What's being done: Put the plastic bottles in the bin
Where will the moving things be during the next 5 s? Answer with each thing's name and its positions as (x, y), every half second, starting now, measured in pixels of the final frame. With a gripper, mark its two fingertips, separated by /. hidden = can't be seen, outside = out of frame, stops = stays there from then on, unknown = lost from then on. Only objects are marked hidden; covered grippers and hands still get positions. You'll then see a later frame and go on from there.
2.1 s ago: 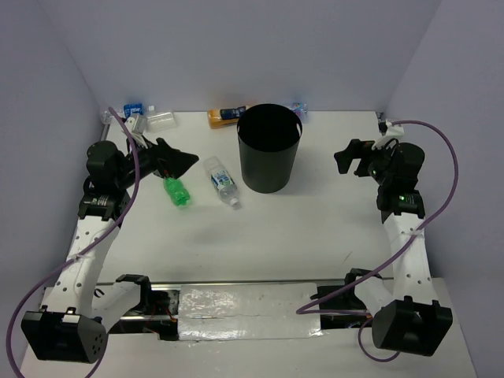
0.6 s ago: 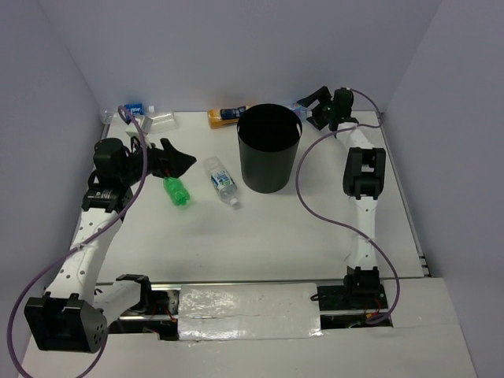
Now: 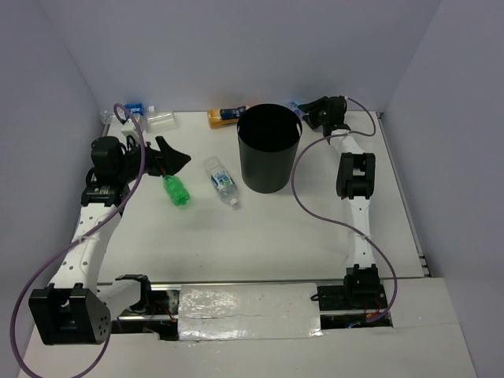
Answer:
clear bottle with blue cap: (286, 112) (308, 111) (320, 87) (297, 108) (270, 137) hidden hidden hidden hidden hidden hidden
clear bottle with blue-green label: (222, 181) (222, 181) (222, 181) (222, 181) (222, 181) (223, 181) (219, 175) (227, 145) (252, 101) (266, 129) (272, 144)
robot's left gripper: (170, 155)/(189, 156) (171, 155)/(190, 157) (175, 154)/(192, 155) (187, 162)/(205, 160) (201, 180)/(222, 171) (210, 179)/(231, 167) (214, 185)/(224, 181) (206, 139)/(223, 135) (250, 87)/(266, 90) (253, 93)/(277, 99) (193, 82)/(212, 69)
robot's right gripper: (298, 107)/(302, 117) (318, 110)/(321, 119) (341, 78)/(350, 81) (301, 99)/(314, 93) (282, 127)/(305, 109) (289, 154)/(309, 128) (293, 162)/(310, 138) (297, 162)/(314, 139) (302, 159)/(320, 137) stops

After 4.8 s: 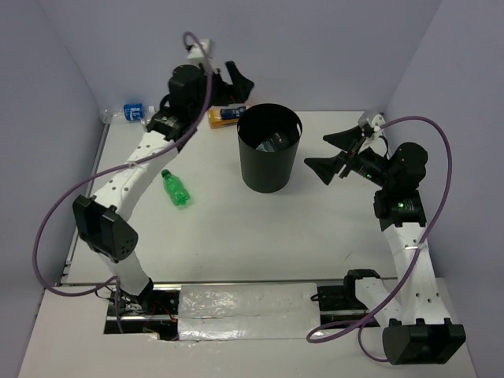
orange bottle with navy label: (231, 116) (231, 116) (231, 116) (230, 114) (226, 111) (221, 74) (248, 85) (270, 123) hidden (276, 146) (276, 146)
robot's left gripper: (226, 83)/(251, 82) (206, 119)/(215, 99) (217, 132)/(220, 111) (216, 121)/(215, 106) (211, 118)/(213, 108) (196, 65)/(202, 56) (237, 72)/(250, 70) (235, 95)/(264, 97) (182, 117)/(213, 122) (125, 163)/(158, 161) (119, 165)/(152, 161)
robot's right gripper: (305, 158)/(324, 136) (307, 156)/(326, 135) (311, 153)/(330, 135) (314, 152)/(333, 135) (319, 153)/(337, 137) (322, 157)/(341, 138) (323, 159)/(342, 140) (315, 163)/(333, 141) (227, 176)/(239, 149) (170, 187)/(190, 171) (170, 200)/(191, 188)

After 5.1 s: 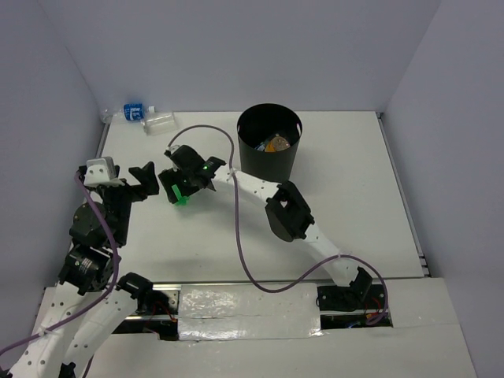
green plastic bottle: (176, 188) (174, 191) (185, 141) (265, 105) (268, 129) (256, 144) stops
clear jar with silver lid: (158, 122) (158, 122) (158, 122) (158, 122) (158, 122) (158, 122) (158, 122) (158, 122) (159, 120) (171, 124) (212, 73)
robot's left gripper: (119, 165)/(152, 161) (121, 164)/(153, 161) (122, 163)/(154, 160) (153, 160)/(180, 160) (168, 159)/(192, 157) (167, 159)/(177, 138) (157, 141)/(161, 119) (156, 134)/(155, 112) (157, 127)/(154, 111) (167, 134)/(167, 117) (202, 75)/(212, 67)
robot's right gripper: (170, 201)/(191, 190) (172, 205)/(186, 198) (198, 167)/(207, 148) (279, 135)/(291, 117) (282, 141)/(298, 117) (286, 161)/(301, 134) (287, 209)/(287, 179) (292, 206)/(293, 175) (296, 204)/(297, 175) (300, 204)/(302, 175) (307, 202)/(311, 172)

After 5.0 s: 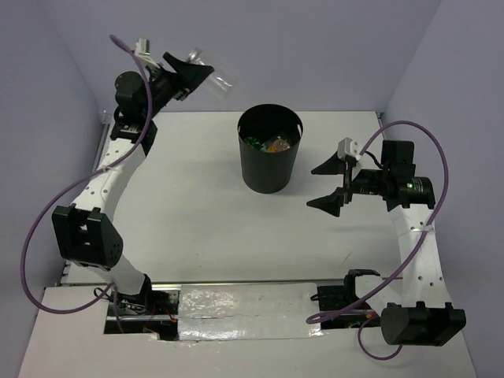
clear jar with silver lid: (212, 72) (263, 114) (268, 126) stops
blue-label bottle with white cap: (127, 113) (127, 113) (127, 113) hidden (127, 113) (127, 113) (127, 113) (137, 118) (173, 97) (253, 68) (281, 88)
robot's left gripper: (202, 75)/(212, 67) (252, 111)/(267, 110) (251, 113)/(272, 114) (176, 94)/(194, 85) (135, 141)/(136, 120) (125, 132)/(120, 111) (124, 122)/(119, 106) (131, 122)/(127, 110) (159, 83)/(158, 72) (249, 57)/(257, 59) (271, 89)/(285, 89)
robot's right gripper: (307, 202)/(311, 172) (312, 199)/(319, 169) (313, 198)/(320, 168) (312, 198)/(320, 168) (312, 196)/(319, 168) (313, 191)/(322, 165) (316, 188)/(326, 164) (318, 187)/(328, 163) (317, 188)/(328, 163) (317, 189)/(330, 162) (317, 197)/(331, 168)

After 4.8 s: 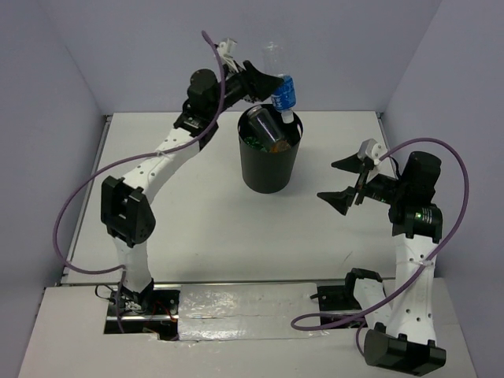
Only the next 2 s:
blue-label bottle with white cap: (280, 82) (282, 95) (286, 104) (295, 117) (295, 131)
robot's left gripper: (270, 77)/(281, 78) (270, 92)/(284, 92) (273, 101)/(293, 103) (239, 86)/(264, 90) (200, 141)/(224, 152)
robot's right gripper: (317, 192)/(331, 164) (317, 198)/(331, 169) (317, 196)/(332, 168) (321, 179)/(342, 159) (336, 156)/(364, 149)

